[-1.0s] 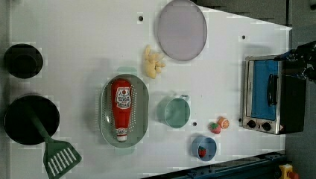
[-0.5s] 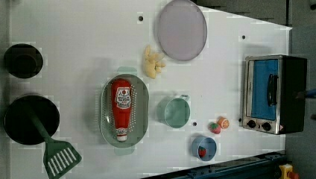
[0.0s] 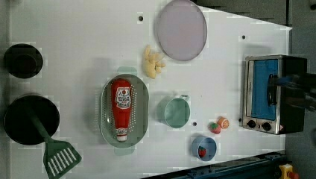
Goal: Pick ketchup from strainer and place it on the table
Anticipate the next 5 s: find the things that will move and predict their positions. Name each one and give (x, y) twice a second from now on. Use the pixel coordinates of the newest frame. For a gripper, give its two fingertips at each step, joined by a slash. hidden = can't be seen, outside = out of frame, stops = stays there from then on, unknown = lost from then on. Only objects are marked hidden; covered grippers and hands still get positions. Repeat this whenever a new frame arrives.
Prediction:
red ketchup bottle: (121, 108) (121, 108) (121, 108) (121, 108) (121, 108) (121, 108) (122, 108) (132, 113) (150, 114) (176, 108) (202, 102)
robot gripper: (273, 82)/(286, 101) (185, 100)/(189, 101) (134, 129)/(137, 135) (122, 119)/(126, 123) (114, 113)/(124, 115) (114, 111)/(126, 111) (114, 110)/(127, 110) (124, 113)/(135, 114) (141, 113)/(152, 114) (167, 107)/(179, 107) (194, 99)/(206, 100)

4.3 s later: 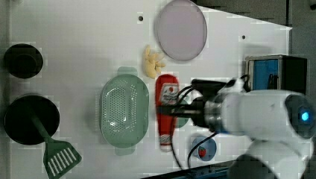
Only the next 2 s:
red ketchup bottle: (167, 110) (193, 104) (219, 98) (245, 92) (220, 91)
robot gripper: (157, 109)/(169, 110) (184, 102)/(196, 102) (212, 95)/(223, 95) (239, 87)/(251, 87) (214, 88)/(226, 87)

